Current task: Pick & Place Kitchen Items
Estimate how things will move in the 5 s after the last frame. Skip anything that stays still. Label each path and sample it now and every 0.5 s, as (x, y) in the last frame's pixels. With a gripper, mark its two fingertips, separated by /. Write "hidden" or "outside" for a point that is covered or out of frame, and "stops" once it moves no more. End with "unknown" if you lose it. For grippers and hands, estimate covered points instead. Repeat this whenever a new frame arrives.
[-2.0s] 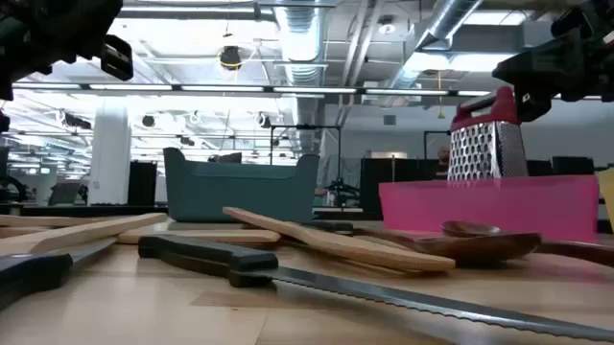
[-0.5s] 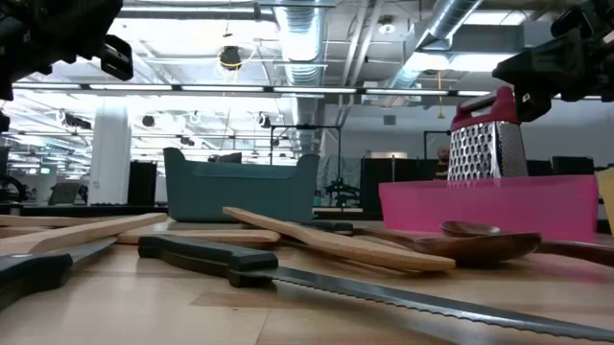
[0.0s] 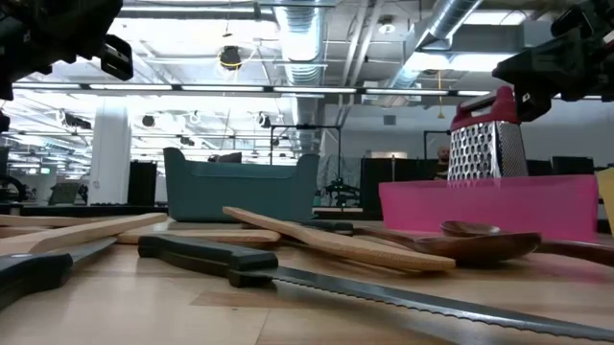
robot's left gripper: (121, 2)/(119, 1) (121, 2)/(119, 0) (121, 2)/(119, 0) (121, 2)/(119, 1) (121, 2)/(119, 0) (121, 2)/(119, 1) (121, 0)/outside (133, 0)/outside outside (216, 3)/(216, 3) (187, 83)/(187, 83)
robot's right gripper: (494, 70)/(491, 73) (494, 69)/(491, 73) (494, 69)/(491, 73) (494, 69)/(491, 73) (494, 69)/(491, 73) (494, 58)/(490, 63) (504, 3)/(499, 11) (498, 12)/(494, 19) outside outside outside

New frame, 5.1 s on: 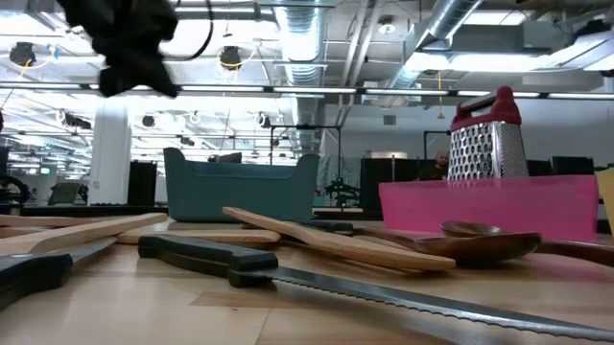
light wooden spoon: (48, 221) (48, 221) (48, 221) (48, 221) (48, 221) (48, 221) (46, 220) (66, 162) (82, 120) hidden hidden
robot's left gripper: (172, 99)/(173, 99) (162, 112)/(162, 112) (92, 139)/(101, 132) (5, 182)/(40, 177) (22, 204)/(67, 197) (7, 226)/(48, 226) (15, 228)/(32, 228) (57, 190)/(68, 187) (110, 67)/(114, 56) outside outside
robot's right gripper: outside outside (427, 3)/(429, 7) (424, 9)/(426, 12) (424, 10)/(426, 13) (425, 9)/(427, 11) (425, 9)/(427, 11) (425, 9)/(426, 12) (424, 9)/(426, 12) (419, 19)/(421, 21) (416, 27)/(418, 30)

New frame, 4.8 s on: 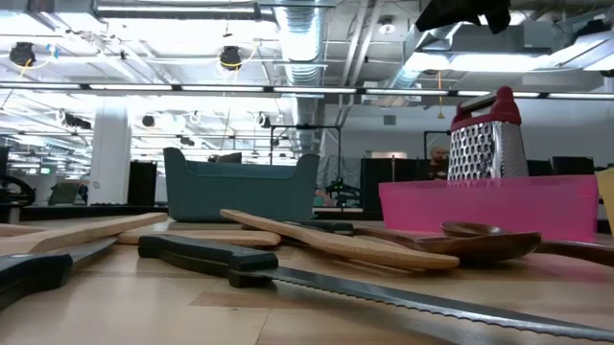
light wooden spoon: hidden hidden (171, 6) (192, 27) (215, 62) (219, 95) (219, 121) (221, 129) (223, 137) (224, 144) (223, 152)
robot's left gripper: outside outside outside (213, 8)/(216, 5) (230, 59)/(233, 60) (233, 100)/(235, 103) (234, 123)/(234, 126) (236, 140)/(236, 144) (238, 145)/(238, 148) (241, 146)/(240, 149) (239, 156)/(238, 159)

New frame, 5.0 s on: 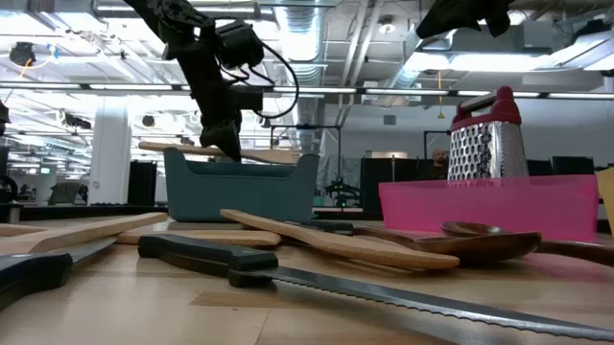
light wooden spoon: (223, 152) (223, 173) (223, 179) stops
light wooden spatula: (69, 236) (69, 236) (69, 236) (69, 236) (69, 236) (69, 236) (69, 236) (68, 231) (66, 225) (66, 221) (79, 106)
slotted wooden spoon: (342, 245) (342, 245) (342, 245) (342, 245) (342, 245) (342, 245) (342, 245) (348, 246) (355, 246) stops
robot's left gripper: (239, 156)/(238, 159) (239, 155)/(238, 161) (248, 104)/(250, 109) (213, 34)/(219, 11) (163, 141)/(180, 125) (141, 189)/(161, 178) (139, 208)/(164, 199) (135, 232)/(161, 226) (144, 224)/(152, 221) (148, 220)/(155, 218) (189, 111)/(194, 104)

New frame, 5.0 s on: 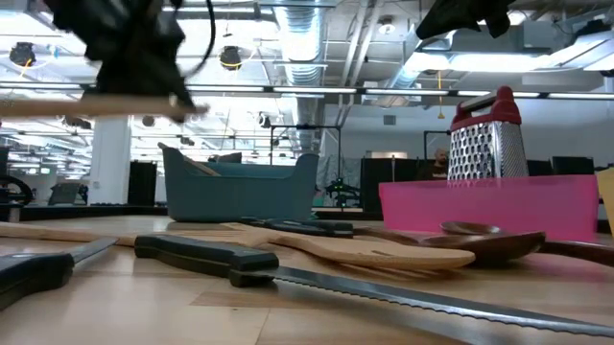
light wooden spatula: (79, 106) (24, 3) (102, 7) (180, 12) (245, 16) (262, 21) (278, 25) (293, 31) (301, 40) (316, 46) (319, 46)
robot's left gripper: (189, 111)/(194, 104) outside outside outside outside outside outside outside outside outside outside
robot's right gripper: (417, 33)/(420, 34) (417, 33)/(420, 34) (417, 33)/(420, 34) (408, 25)/(413, 31) outside/(358, 15) outside/(323, 6) outside/(309, 2) outside/(308, 3) outside/(305, 2) outside/(306, 11) outside/(304, 2)

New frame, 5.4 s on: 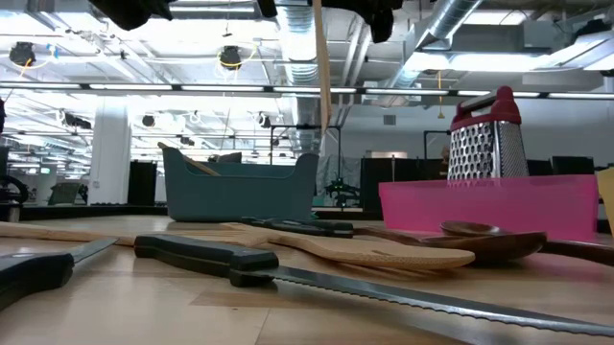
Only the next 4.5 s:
light wooden spatula: (321, 46) (390, 31) (494, 37) (582, 56) (600, 120) (600, 145) (601, 159) (604, 161) (609, 168) (610, 170)
robot's left gripper: outside outside outside outside outside outside outside outside (317, 61)/(317, 38) (283, 121)/(276, 110)
robot's right gripper: outside outside (477, 3)/(481, 22) (607, 65)/outside outside outside outside outside outside (594, 53)/(604, 78)

